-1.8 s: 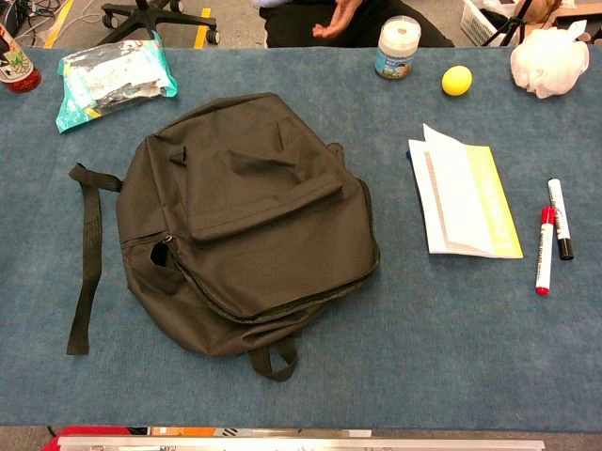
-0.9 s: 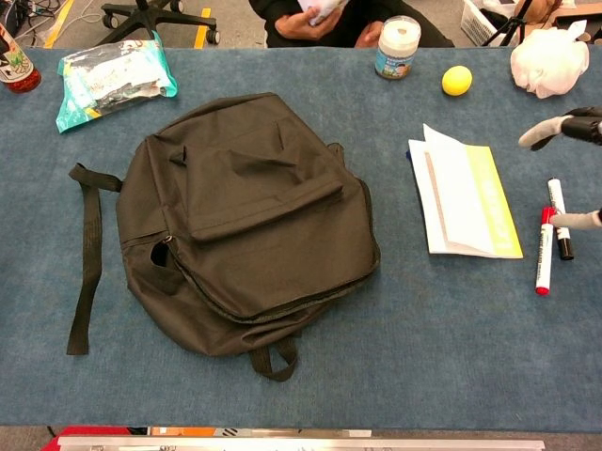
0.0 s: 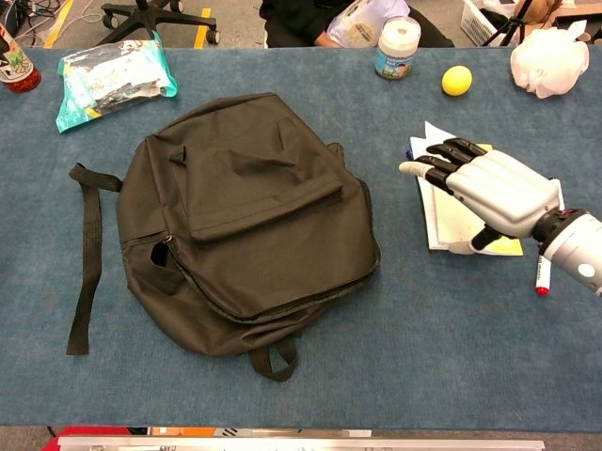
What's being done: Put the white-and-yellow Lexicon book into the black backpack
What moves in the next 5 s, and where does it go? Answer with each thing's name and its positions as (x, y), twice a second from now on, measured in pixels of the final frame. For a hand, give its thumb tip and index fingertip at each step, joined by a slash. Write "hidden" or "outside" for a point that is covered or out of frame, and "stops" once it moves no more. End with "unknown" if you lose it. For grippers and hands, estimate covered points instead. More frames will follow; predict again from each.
white-and-yellow Lexicon book: (466, 194) (454, 172) (447, 158) (447, 158) (447, 158) (433, 148) (428, 143) (428, 142) (428, 142) (427, 143) (422, 139)
right robot hand: (451, 248)/(401, 168) (408, 193)/(371, 113) (386, 177)/(353, 99) (483, 201)/(443, 136) (483, 215)/(443, 158) (436, 201)/(397, 145) (443, 196)/(406, 134) (475, 177)/(449, 131) (479, 174)/(454, 132) (472, 174)/(447, 133) (460, 167)/(436, 134)

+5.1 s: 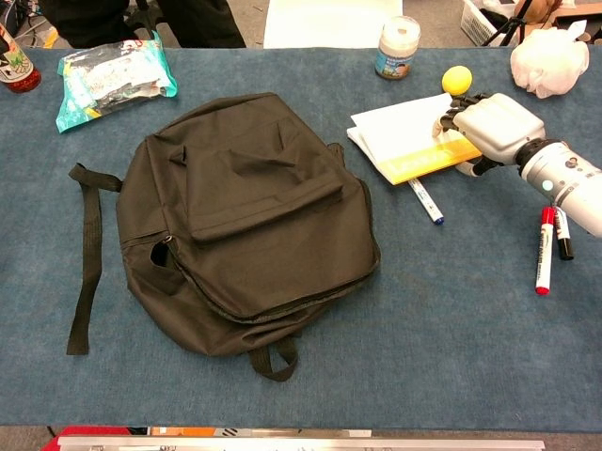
white-and-yellow Lexicon book: (420, 136) (408, 129) (410, 125) (416, 110) (429, 80) (470, 28) (513, 4) (517, 11) (520, 11) (524, 9) (527, 5)
left robot hand: outside outside outside outside outside (77, 229)/(119, 193) (140, 276)/(195, 239) (173, 299)/(229, 258) (197, 303)/(251, 257) (224, 301)/(269, 259) (260, 274)/(279, 258)
right robot hand: (456, 163)/(435, 133) (449, 139)/(433, 124) (450, 132)/(448, 122) (458, 111)/(457, 102) (476, 80)/(475, 69) (521, 28)/(524, 15) outside outside outside outside outside

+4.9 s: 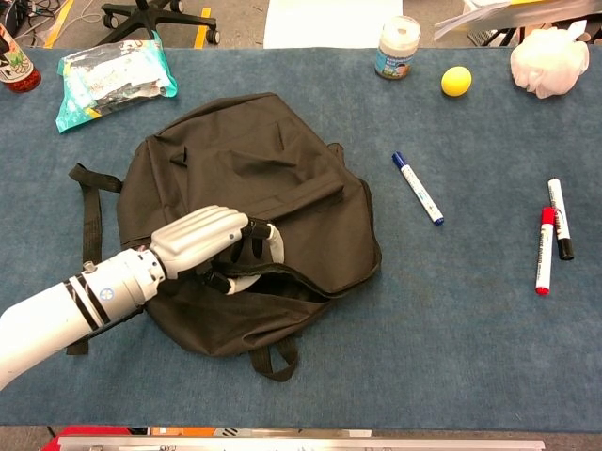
white-and-yellow Lexicon book: (527, 5) (529, 4) (525, 9) (475, 70) (447, 116) (420, 150) (336, 195) (267, 220) (253, 214) (246, 197) (243, 205)
black backpack: (245, 225) (245, 225) (241, 225) (238, 221) (237, 217) (236, 211) (237, 204) (235, 201) (232, 199) stops
left robot hand: (259, 276)/(279, 260) (265, 263)/(277, 251) (247, 225)/(257, 204) (223, 166)/(223, 134) (207, 126)/(201, 88) (203, 113)/(195, 76) (197, 102)/(188, 66) (185, 98)/(176, 62) (172, 98)/(162, 62) (162, 99)/(150, 64) (156, 99)/(143, 64)
right robot hand: outside outside outside outside (505, 127)/(509, 113) (478, 160)/(483, 143) (398, 196)/(400, 179) (314, 221)/(312, 208) (288, 218)/(285, 206) (281, 204)/(281, 193) (278, 229)/(273, 217)

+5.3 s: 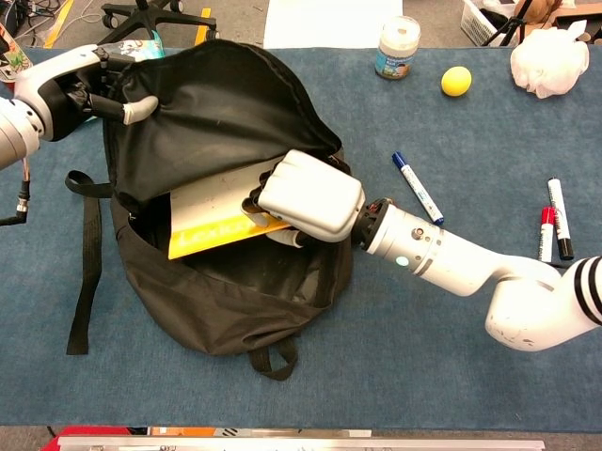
white-and-yellow Lexicon book: (237, 207) (233, 210) (245, 197) (244, 197) (244, 208) (244, 223) (249, 232) stops
black backpack: (228, 197) (224, 195) (223, 193) (223, 192) (223, 193) (223, 193) (225, 200) (232, 213) (236, 216) stops
left robot hand: (155, 101)/(143, 66) (145, 99)/(132, 62) (142, 101)/(130, 65) (142, 105)/(131, 69) (141, 109)/(131, 72) (140, 113)/(131, 75) (142, 127)/(137, 91) (148, 167)/(161, 136) (132, 201)/(176, 169) (95, 161)/(130, 124) (22, 131)/(42, 91)
right robot hand: (268, 234)/(263, 223) (253, 248)/(248, 238) (272, 230)/(267, 221) (270, 234)/(249, 213) (282, 240)/(237, 199) (302, 244)/(236, 179) (354, 239)/(288, 163) (450, 179)/(412, 68) (518, 122)/(530, 0) (545, 116)/(567, 0) outside

